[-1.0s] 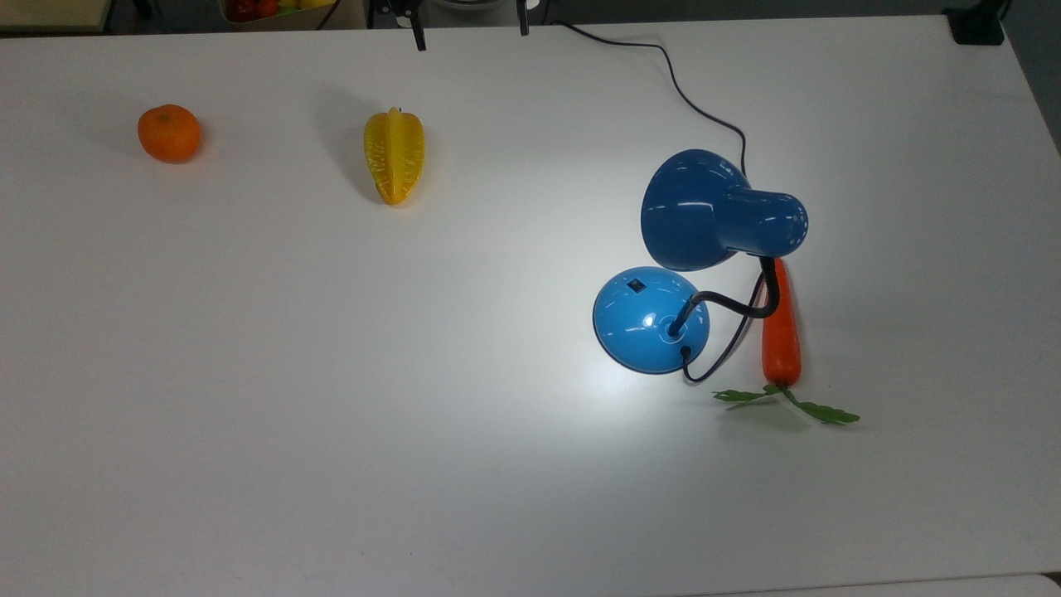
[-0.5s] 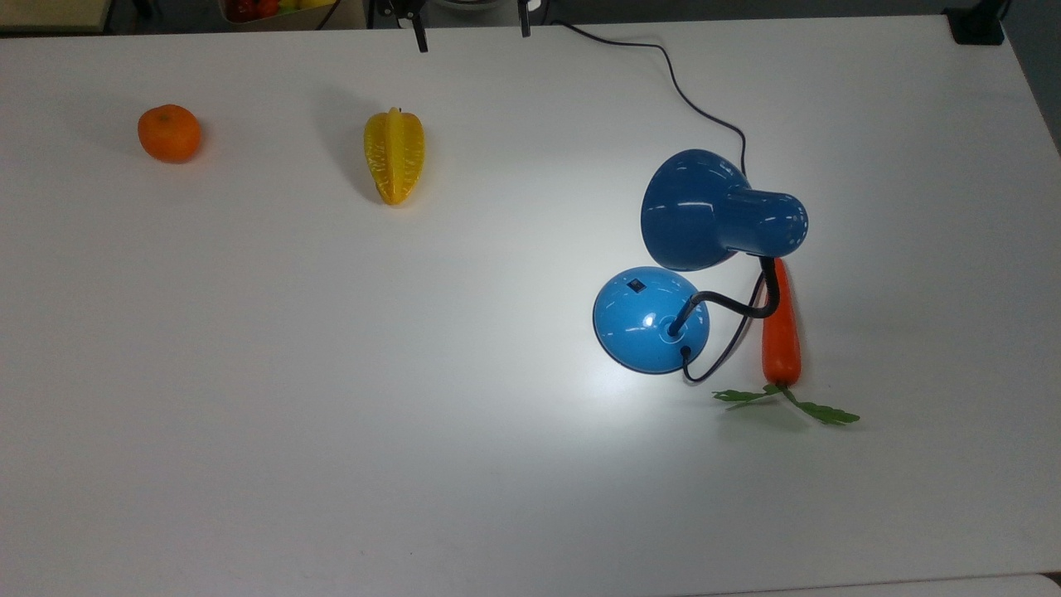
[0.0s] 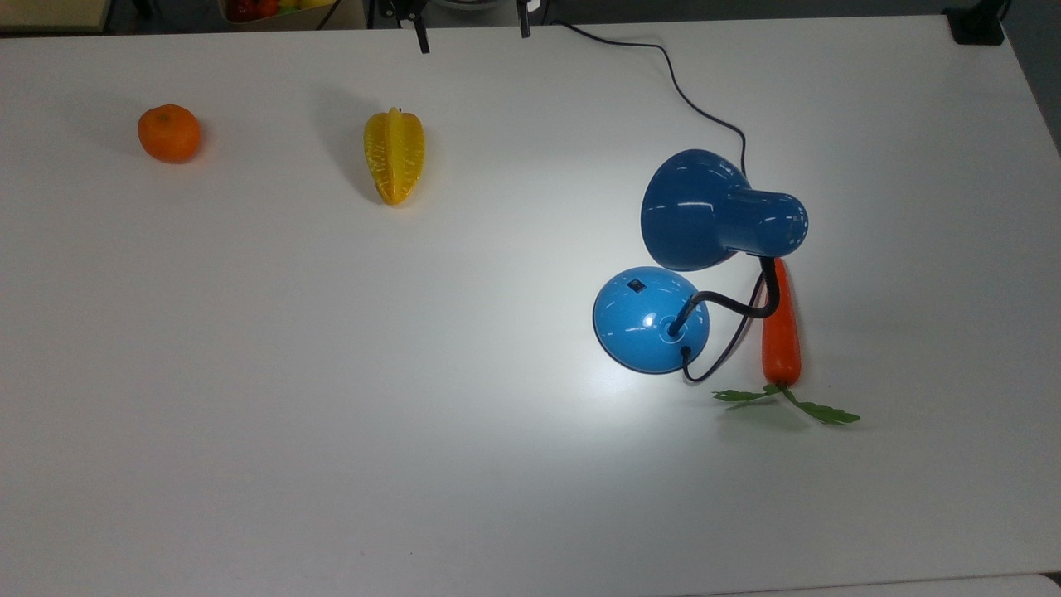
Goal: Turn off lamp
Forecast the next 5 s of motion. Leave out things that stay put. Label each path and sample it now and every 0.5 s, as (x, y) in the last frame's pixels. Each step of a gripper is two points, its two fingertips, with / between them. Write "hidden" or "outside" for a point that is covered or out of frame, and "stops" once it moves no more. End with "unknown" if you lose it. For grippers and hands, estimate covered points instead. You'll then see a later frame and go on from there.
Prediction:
gripper: (434, 49)/(520, 36) (466, 56)/(497, 51) (497, 59)/(498, 59) (519, 72)/(520, 72) (556, 108)/(557, 108) (579, 167)/(580, 167) (617, 221)/(618, 220) (624, 258)/(625, 258) (633, 284)/(634, 283) stops

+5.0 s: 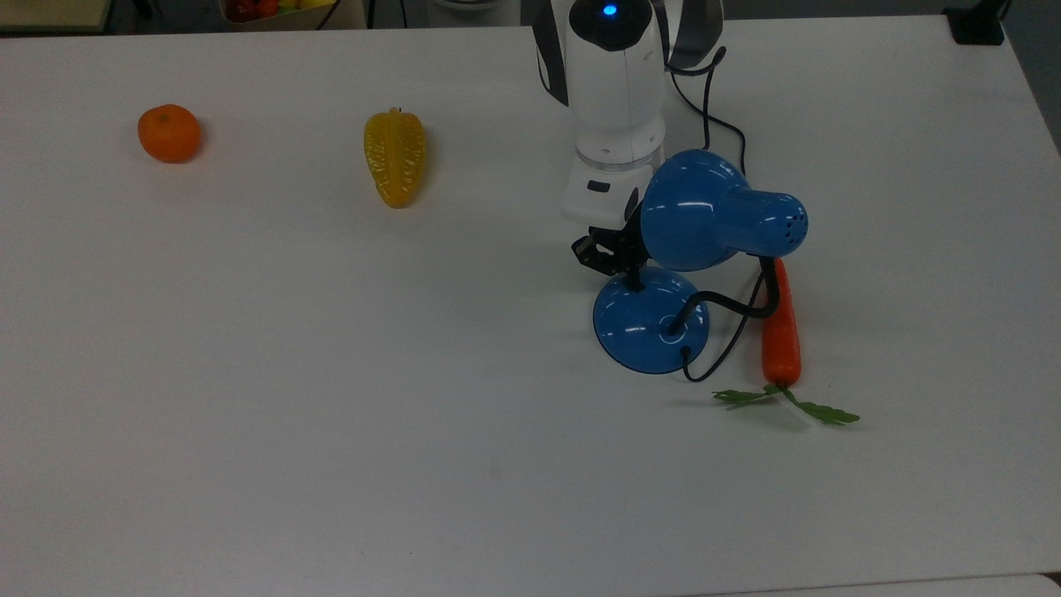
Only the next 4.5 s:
gripper: (633, 288)/(634, 287) (633, 288)/(633, 287) (628, 285)/(629, 285) (626, 283)/(626, 283) (601, 242)/(601, 242) (556, 173)/(596, 160) (519, 77)/(597, 69) (475, 11)/(561, 12) (425, 12)/(514, 13) (404, 34)/(495, 26)

